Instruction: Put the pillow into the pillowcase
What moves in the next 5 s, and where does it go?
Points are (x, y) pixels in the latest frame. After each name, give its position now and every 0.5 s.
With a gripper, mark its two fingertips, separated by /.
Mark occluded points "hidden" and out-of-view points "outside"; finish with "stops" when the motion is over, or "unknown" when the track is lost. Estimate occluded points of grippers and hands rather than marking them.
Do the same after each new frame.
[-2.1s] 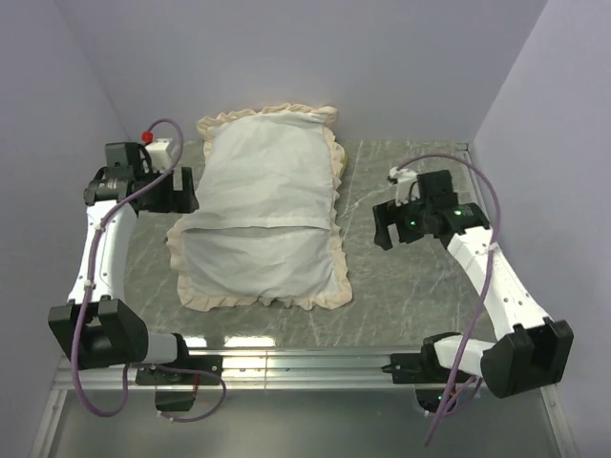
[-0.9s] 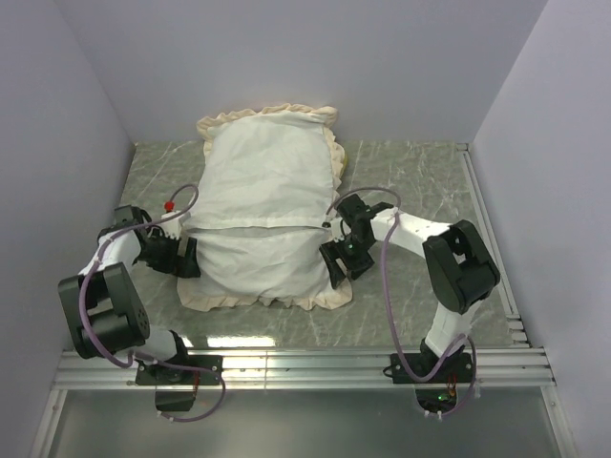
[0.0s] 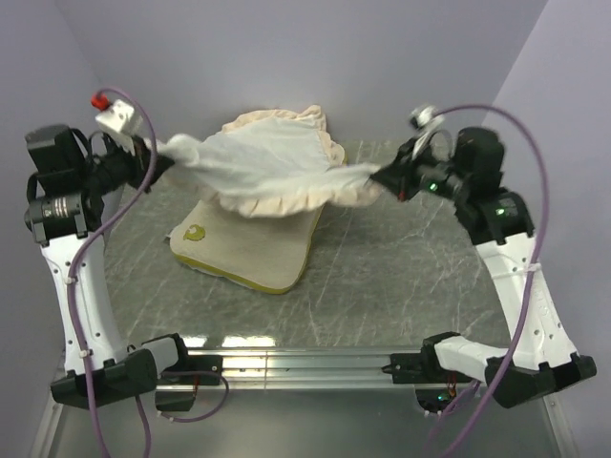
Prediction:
cream pillow with yellow edge: (261, 208) (261, 208) (261, 208) (261, 208) (261, 208) (260, 208) (254, 208) (244, 208) (189, 207) stops
ruffled grey pillowcase: (270, 166) (319, 133) (387, 153) (415, 147) (439, 117) (401, 198) (393, 218) (393, 218) (389, 219) (375, 215) (373, 215)
robot's left gripper: (172, 159)/(172, 159) (183, 47)/(184, 47) (293, 46)/(293, 46) (349, 49)/(349, 49) (343, 92)/(343, 92) (315, 231)/(315, 233) (262, 201)/(267, 220) (227, 214)/(241, 226) (163, 198)/(183, 208) (183, 174)/(207, 183) (208, 180)/(232, 189)
robot's right gripper: (371, 175)/(371, 175) (486, 95)/(486, 95) (546, 79)/(546, 79) (588, 34)/(588, 34) (554, 129)/(554, 129) (460, 264)/(460, 264) (441, 263)/(463, 246) (413, 254)/(427, 245) (364, 282)/(372, 273) (304, 228)/(316, 221) (381, 208)/(400, 199)

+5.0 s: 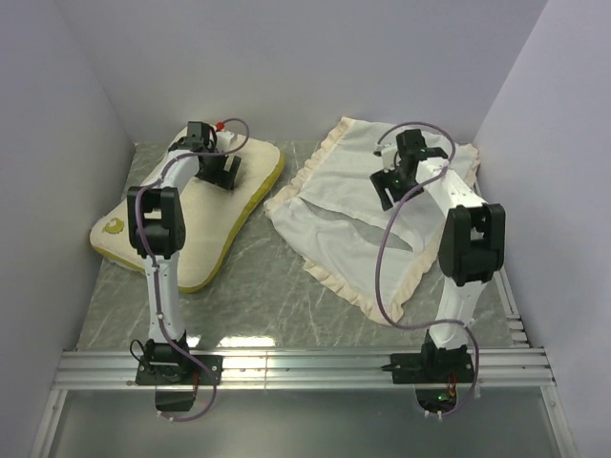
cream pillow with yellow edge: (189, 207) (187, 212) (187, 212) (187, 212) (187, 212) (187, 212) (185, 213) (184, 228) (190, 242) (200, 254) (219, 260)
ruffled grey pillowcase: (373, 215) (373, 216) (378, 222) (386, 229) stops
robot's left gripper: (208, 180)/(232, 189) (243, 184)/(263, 199) (292, 217)/(304, 227) (298, 187)/(316, 200) (218, 136)/(244, 151) (193, 189)/(217, 196) (205, 196)/(205, 197) (194, 201)/(194, 201) (195, 220)/(195, 220) (213, 239)/(213, 239) (238, 246)/(238, 246)
robot's right gripper: (385, 209)/(404, 200) (416, 208)/(431, 204) (424, 248)/(433, 245) (409, 277)/(421, 276) (392, 222)/(412, 220) (389, 220)/(415, 216) (379, 219)/(405, 212) (359, 212)/(375, 205) (353, 232)/(366, 224) (361, 213)/(361, 213) (359, 214)/(368, 210)

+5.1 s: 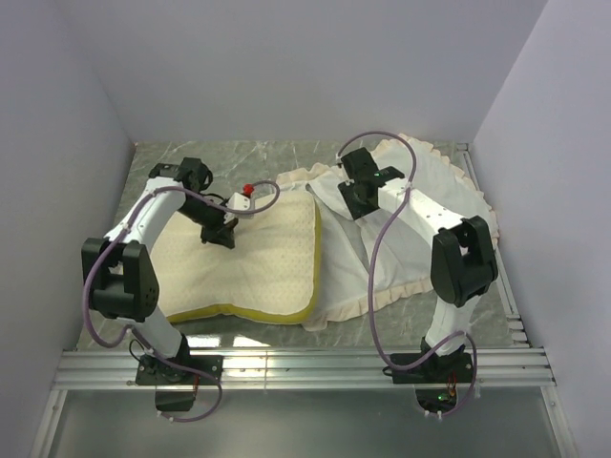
cream pillow with yellow edge: (221, 260) (197, 258) (195, 259) (197, 258) (238, 255) (267, 242) (277, 225) stops
robot's left gripper: (234, 246)/(234, 246) (208, 244)/(208, 244) (206, 246)/(206, 246) (209, 245)/(209, 245) (258, 243)/(258, 243) (282, 233)/(282, 233) (295, 210)/(295, 210) (288, 200)/(298, 221) (321, 238)/(319, 267) stops
robot's right gripper: (358, 215)/(370, 209) (340, 219)/(355, 208) (345, 220)/(361, 208) (362, 201)/(368, 197) (359, 197)/(359, 197) (359, 204)/(359, 204) (352, 205)/(352, 205) (368, 222)/(384, 219) (372, 248)/(385, 246) (379, 255)/(389, 254) (379, 266)/(390, 265)

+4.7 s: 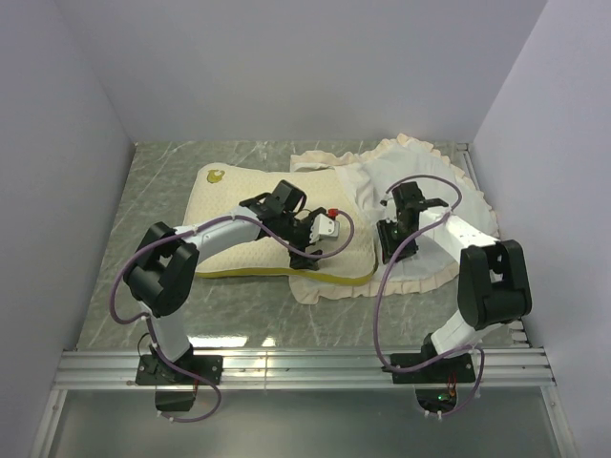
cream pillow with yellow edge: (281, 223) (281, 223) (283, 222) (288, 220) (293, 219) (293, 218) (299, 217) stops
robot's left gripper: (321, 241)/(318, 269) (323, 239)/(320, 268) (328, 250)/(328, 251) (338, 230)/(338, 230) (349, 228)/(349, 228) (346, 223)/(346, 223) (354, 220)/(354, 220) (335, 224)/(344, 232) (297, 258)/(295, 285) (317, 285)/(310, 313) (340, 272)/(337, 293)
robot's right gripper: (384, 261)/(394, 260) (382, 266)/(382, 266) (379, 256)/(379, 256) (373, 257)/(373, 257) (365, 253)/(365, 253) (365, 257)/(365, 257) (358, 250)/(358, 250) (368, 251)/(387, 246) (341, 241)/(361, 223) (342, 249)/(353, 236) (344, 243)/(346, 242)

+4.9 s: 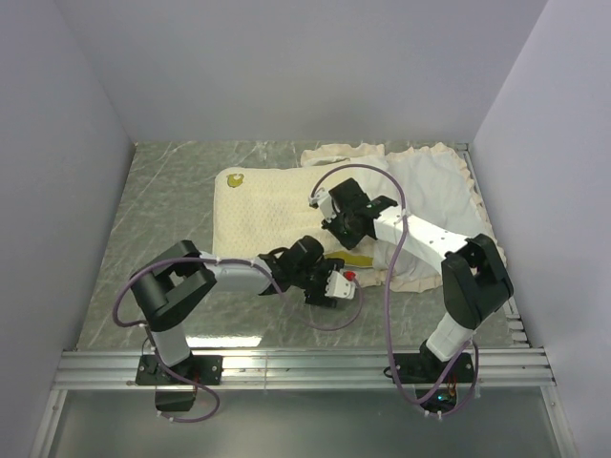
cream pillow with yellow edge: (300, 219) (301, 220) (302, 223) (303, 226) (304, 227) (304, 226) (307, 222) (308, 220) (309, 219) (308, 221) (304, 231)
ruffled grey pillowcase: (400, 218) (400, 219) (400, 222) (401, 225) (401, 226) (401, 224) (403, 216) (404, 215) (404, 214) (403, 217) (401, 234)
robot's left gripper: (338, 275)/(333, 299) (320, 273)/(320, 273) (265, 318)/(265, 318) (284, 267)/(283, 303) (339, 252)/(341, 286) (366, 257)/(367, 264) (372, 229)/(372, 229) (374, 228)/(374, 229) (375, 225)/(375, 225) (375, 210)/(375, 210) (355, 269)/(356, 269)
robot's right gripper: (344, 243)/(346, 242) (346, 243)/(346, 243) (347, 254)/(347, 254) (338, 235)/(351, 224) (378, 242)/(391, 238) (404, 252)/(417, 249) (400, 262)/(413, 258) (380, 260)/(398, 262) (383, 259)/(391, 263) (344, 256)/(344, 256) (335, 262)/(340, 262)

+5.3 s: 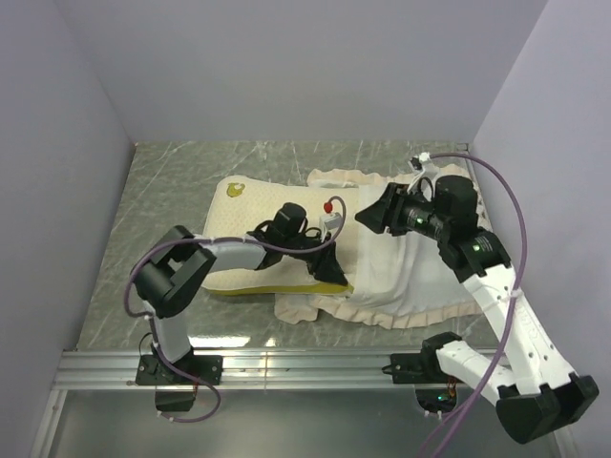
cream pillow with yellow edge: (302, 239) (302, 239) (302, 239) (302, 239) (298, 256) (269, 262) (265, 244) (262, 243) (257, 249) (258, 250) (263, 246)
ruffled grey pillowcase: (398, 250) (399, 250) (399, 250) (400, 250) (401, 258) (374, 244) (346, 216) (338, 210) stops
robot's left gripper: (343, 275)/(347, 283) (314, 190)/(324, 212) (317, 189)/(325, 212) (332, 195)/(335, 214) (335, 221)/(335, 221) (293, 228)/(293, 228) (254, 185)/(263, 189) (253, 207)/(266, 220) (277, 252)/(289, 283) (292, 256)/(292, 256) (298, 238)/(298, 238)
robot's right gripper: (356, 214)/(370, 214) (351, 168)/(371, 165) (348, 184)/(365, 178) (348, 185)/(348, 185) (300, 189)/(300, 189) (304, 174)/(321, 173) (327, 200)/(341, 193) (310, 232)/(323, 223) (321, 240)/(321, 240) (311, 240)/(311, 240) (289, 236)/(292, 235)

